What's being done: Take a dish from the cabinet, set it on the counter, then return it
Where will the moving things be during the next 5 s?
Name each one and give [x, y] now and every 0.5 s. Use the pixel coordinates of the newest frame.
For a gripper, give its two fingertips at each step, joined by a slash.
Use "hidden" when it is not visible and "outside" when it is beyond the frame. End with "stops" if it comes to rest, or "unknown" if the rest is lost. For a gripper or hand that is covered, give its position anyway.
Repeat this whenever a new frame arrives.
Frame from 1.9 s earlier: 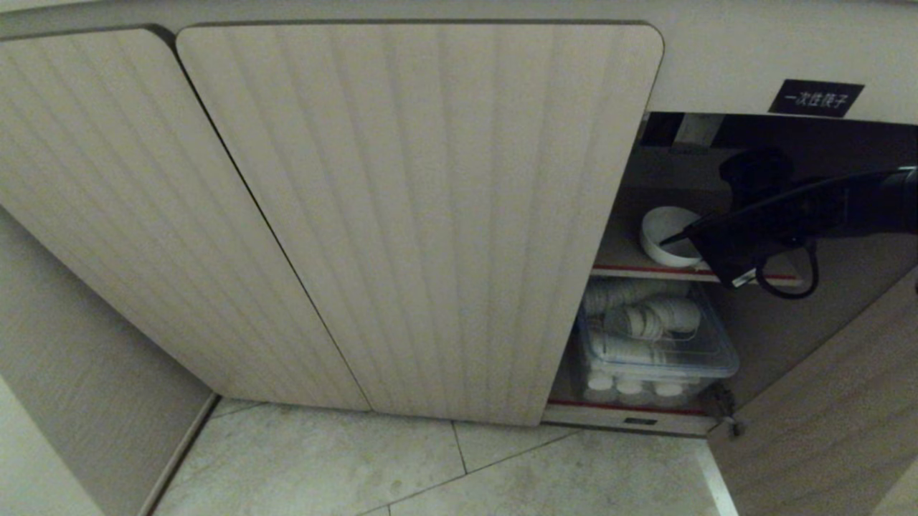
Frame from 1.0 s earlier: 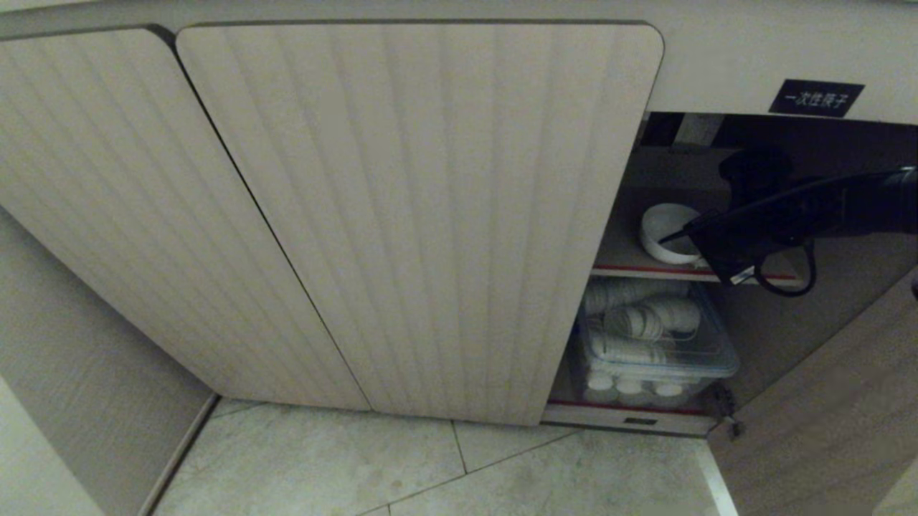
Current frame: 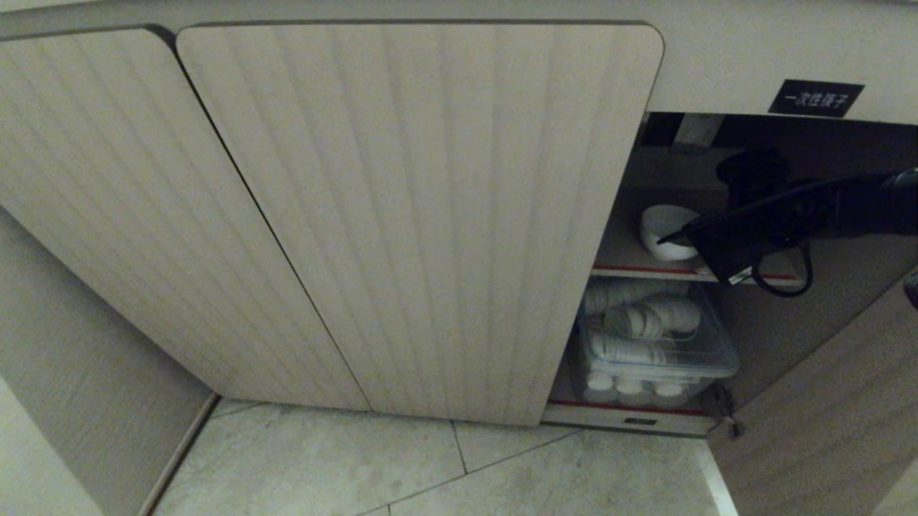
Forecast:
robot's right gripper: [678, 247]/[691, 265] [674, 231]/[699, 268] [673, 227]/[708, 268] [676, 224]/[722, 262] [676, 195]/[727, 226] [677, 186]/[734, 209] [680, 191]/[736, 208] [703, 197]/[718, 202] [720, 205]/[722, 205] [727, 215]/[729, 216] [743, 230]/[745, 231]

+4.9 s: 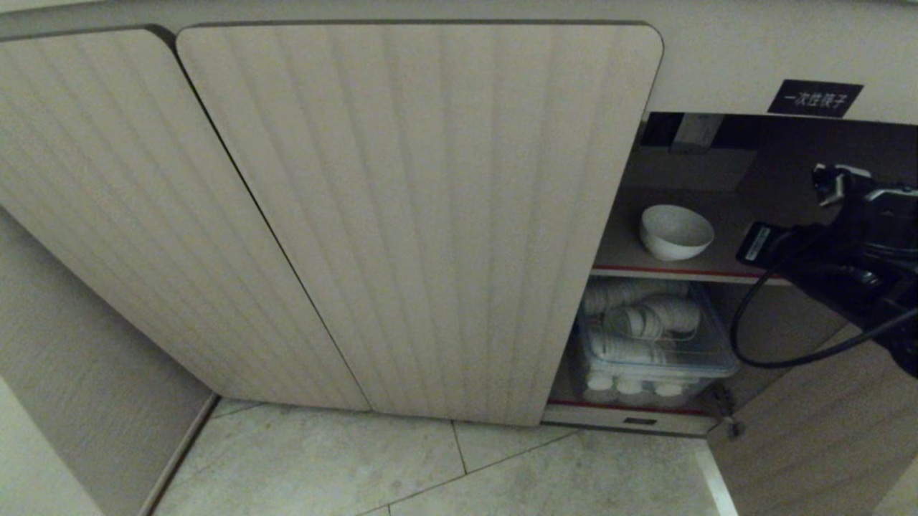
robot's right gripper: [741, 228]/[744, 229] [749, 251]/[751, 251] [770, 275]/[773, 275] [784, 330]/[787, 330] [806, 380]/[809, 380] [834, 426]/[837, 426] [871, 487]/[874, 487] outside outside outside outside

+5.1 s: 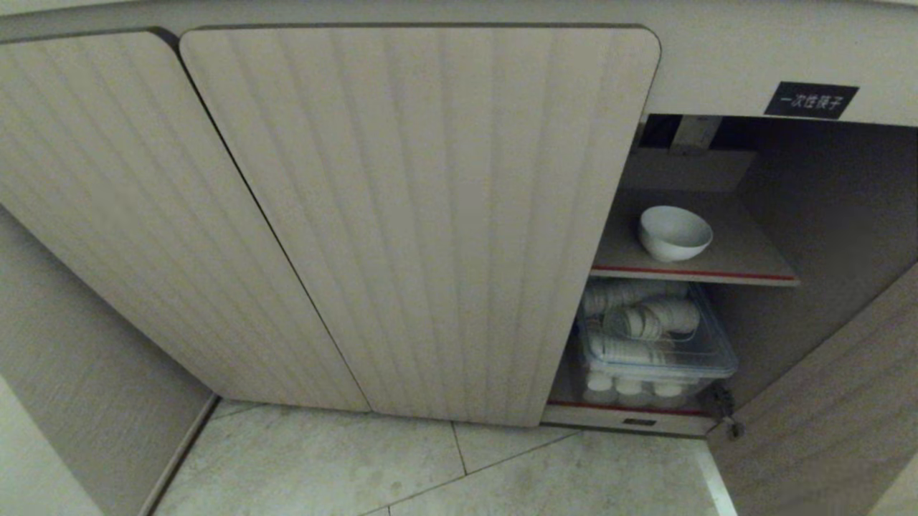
white bowl: [674, 234] [674, 234] [674, 234] [674, 234] [674, 234] [674, 234] [674, 234] [674, 234] [667, 224] [655, 205] [642, 184]

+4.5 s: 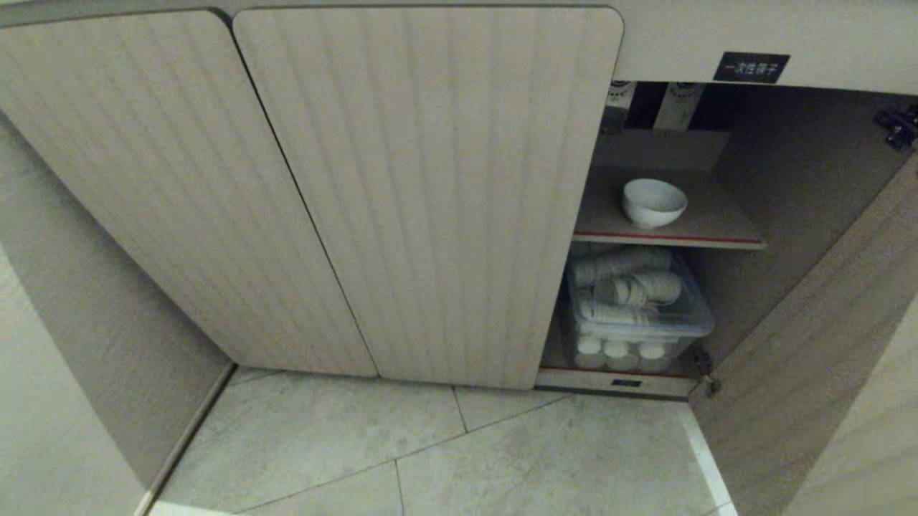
white bowl: [654, 204] [642, 184] [640, 181] [640, 181] [636, 181] [600, 180] [566, 179] stops

